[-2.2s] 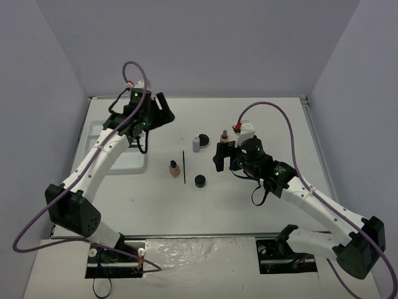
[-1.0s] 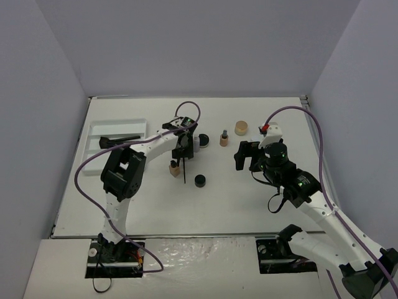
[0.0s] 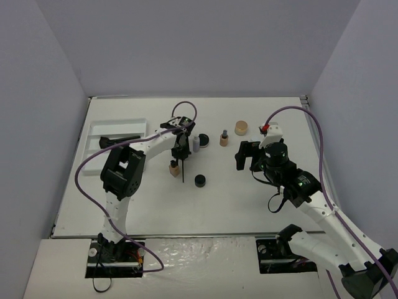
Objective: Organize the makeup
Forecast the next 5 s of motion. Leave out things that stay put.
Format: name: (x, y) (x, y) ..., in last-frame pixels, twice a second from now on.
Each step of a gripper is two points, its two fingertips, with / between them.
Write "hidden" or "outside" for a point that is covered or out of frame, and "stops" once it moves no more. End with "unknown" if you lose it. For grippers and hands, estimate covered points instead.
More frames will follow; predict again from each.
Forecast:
thin black makeup brush: (183, 166) (165, 121) (132, 134) (118, 136) (116, 140) stops
small black jar: (200, 181) (200, 181) (200, 181) (200, 181) (200, 181) (200, 181) (200, 181) (200, 181) (200, 181) (200, 181) (205, 168)
robot's left gripper: (183, 158)/(183, 158) (166, 115)/(166, 115) (118, 131)/(118, 131) (105, 136)/(105, 136) (104, 136)/(104, 134) (106, 135)/(109, 124) (149, 134)/(169, 131) (190, 166)/(208, 174) (195, 177)/(212, 185) (196, 181)/(206, 186) (201, 170)/(209, 174)
robot's right gripper: (236, 156)/(258, 154) (236, 156)/(259, 154) (237, 156)/(259, 154) (239, 155)/(261, 153) (239, 155)/(262, 153) (239, 155)/(262, 153) (239, 156)/(261, 153) (245, 153)/(268, 150) (251, 154)/(274, 152) stops

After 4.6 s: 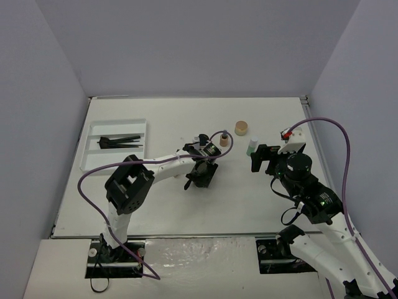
small black jar: (200, 181) (205, 165) (153, 140) (113, 126) (103, 126) (100, 126) (99, 128) (99, 128) (99, 128) (99, 128) hidden
robot's left gripper: (197, 182)/(204, 185) (201, 159)/(209, 162) (142, 126)/(151, 126) (106, 133)/(114, 131) (100, 123)/(107, 120) (99, 133)/(107, 130) (98, 132)/(106, 130) (93, 128)/(105, 124) (98, 107)/(119, 102) (109, 130)/(133, 128) (111, 140)/(134, 138)
robot's right gripper: (252, 154)/(276, 152) (252, 154)/(276, 152) (252, 153)/(276, 151) (249, 154)/(272, 152) (247, 154)/(270, 152) (244, 155)/(267, 153) (244, 155)/(267, 153) (244, 154)/(268, 153) (256, 158)/(278, 165) (271, 166)/(289, 179) (271, 170)/(284, 180)

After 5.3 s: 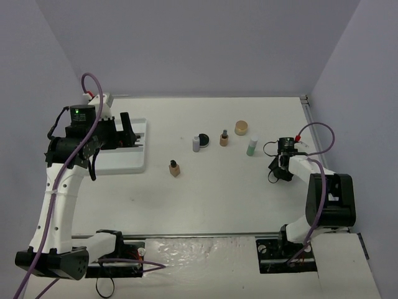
small black jar: (278, 173) (249, 171) (216, 177) (205, 182) (205, 182) (205, 182) (205, 182) (205, 182) (206, 177) (171, 120) (127, 111)
robot's left gripper: (112, 140)/(136, 138) (121, 141)/(144, 141) (136, 143)/(159, 146) (137, 144)/(160, 147) (152, 147)/(174, 153) (188, 163)/(207, 173) (198, 179)/(212, 188) (202, 180)/(212, 186) (203, 181)/(210, 185) (172, 120)/(181, 122) (124, 115)/(133, 114)
robot's right gripper: (274, 172)/(282, 178) (243, 169)/(251, 171) (202, 181)/(209, 177) (198, 188)/(211, 180) (204, 171)/(223, 161) (259, 156)/(283, 161) (270, 157)/(294, 165) (269, 158)/(293, 165) (268, 158)/(292, 165) (262, 152)/(287, 157) (243, 152)/(267, 151)

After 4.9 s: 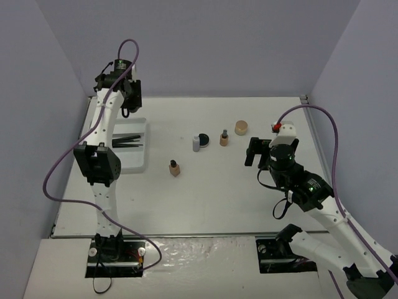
small black jar: (132, 108) (114, 118) (113, 125) (109, 127) (107, 128) (107, 128) (107, 128) (107, 128) (107, 128) (107, 128) hidden
robot's left gripper: (131, 108)/(139, 108) (113, 119)/(120, 118) (112, 127)/(120, 125) (106, 129)/(113, 128) (104, 131)/(114, 129) (105, 128)/(118, 125) (165, 106)/(185, 110) (195, 125)/(212, 132) (187, 117)/(206, 123) (172, 127)/(192, 131) (124, 128)/(148, 126)
robot's right gripper: (248, 151)/(272, 152) (237, 155)/(260, 153) (235, 157)/(258, 154) (234, 158)/(257, 155) (234, 158)/(256, 156) (234, 158)/(257, 155) (236, 157)/(259, 154) (238, 158)/(261, 156) (224, 152)/(247, 148) (214, 138)/(234, 132) (206, 130)/(219, 118)

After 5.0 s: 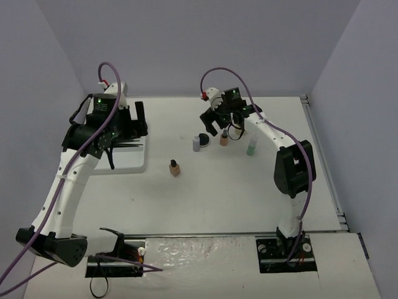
round black-lidded powder compact: (203, 141) (203, 141) (203, 141) (205, 142) (209, 150) (207, 170) (209, 178) stops
robot's left gripper: (122, 129)/(147, 128) (113, 144)/(138, 142) (111, 147)/(136, 145) (111, 148)/(137, 146) (113, 147)/(138, 145) (119, 146)/(144, 145) (136, 150)/(159, 153) (159, 153)/(181, 160) (196, 164)/(214, 174) (202, 177)/(218, 188) (203, 178)/(217, 188)
robot's right gripper: (206, 131)/(218, 118) (203, 145)/(210, 130) (200, 150)/(205, 136) (202, 147)/(206, 138) (208, 155)/(212, 147) (205, 171)/(210, 162) (209, 187)/(215, 178) (212, 170)/(228, 155) (263, 149)/(289, 150) (269, 154)/(296, 157) (267, 155)/(293, 157)

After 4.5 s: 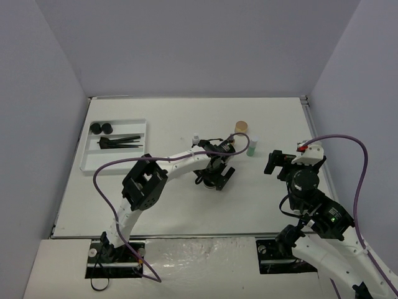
round black-lidded powder compact: (210, 180) (211, 179) (211, 179) (202, 165) (158, 116) (129, 120) (121, 126) (118, 127) stops
robot's left gripper: (202, 177)/(218, 188) (203, 178)/(217, 188) (207, 178)/(217, 185) (210, 168)/(221, 175) (147, 112)/(161, 112) (127, 122)/(138, 120) (119, 127)/(130, 125) (114, 129)/(125, 126) (113, 131)/(127, 128) (112, 129)/(129, 125) (109, 111)/(130, 105)
robot's right gripper: (269, 154)/(296, 157) (267, 155)/(293, 157) (264, 155)/(291, 157) (264, 155)/(291, 157) (261, 151)/(288, 151) (254, 154)/(280, 150) (253, 155)/(278, 151) (251, 155)/(277, 151) (249, 155)/(274, 151) (243, 141)/(268, 138) (240, 113)/(262, 113)

